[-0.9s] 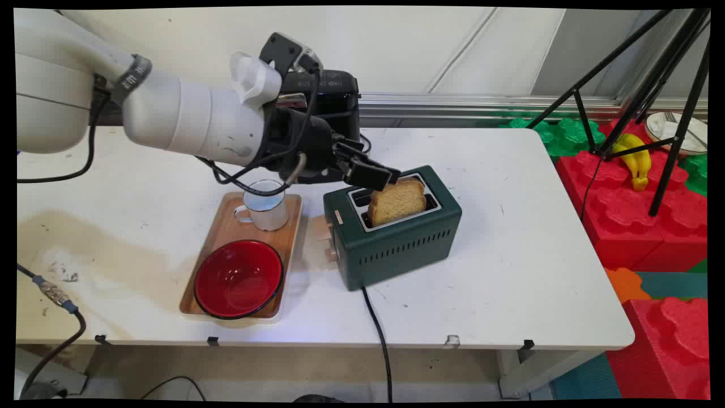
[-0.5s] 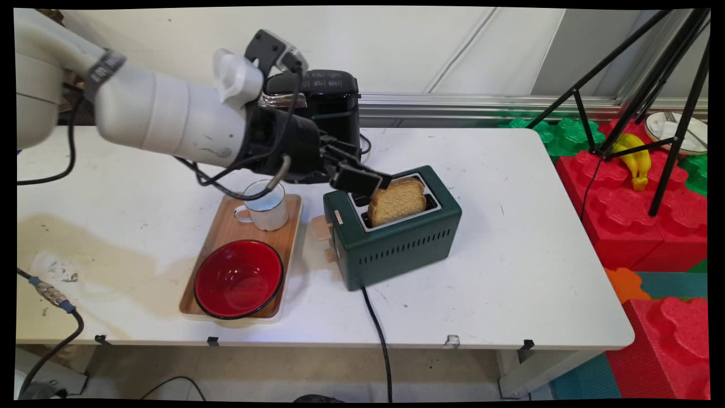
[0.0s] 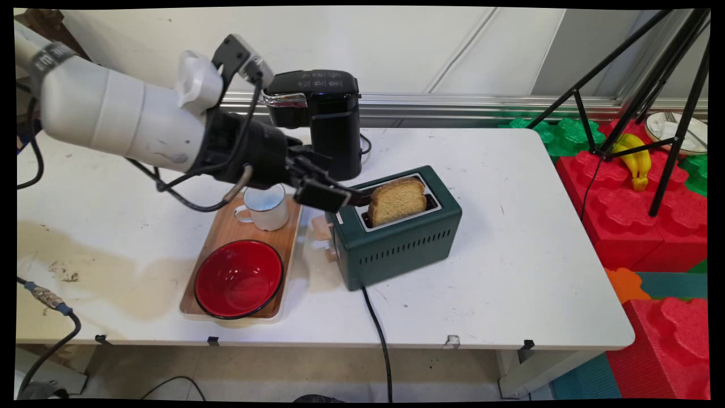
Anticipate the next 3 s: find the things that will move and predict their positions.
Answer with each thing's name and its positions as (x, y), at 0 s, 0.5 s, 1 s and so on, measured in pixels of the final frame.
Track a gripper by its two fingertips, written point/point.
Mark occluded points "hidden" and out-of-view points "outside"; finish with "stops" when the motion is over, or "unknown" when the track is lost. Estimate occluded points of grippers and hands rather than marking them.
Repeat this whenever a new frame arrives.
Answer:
black robot gripper: (367, 202)/(369, 197) (339, 212)/(342, 207) (324, 217)/(327, 212) (316, 217)/(320, 211) (313, 219)/(316, 214) (318, 224)/(322, 219) (323, 229)/(326, 223)

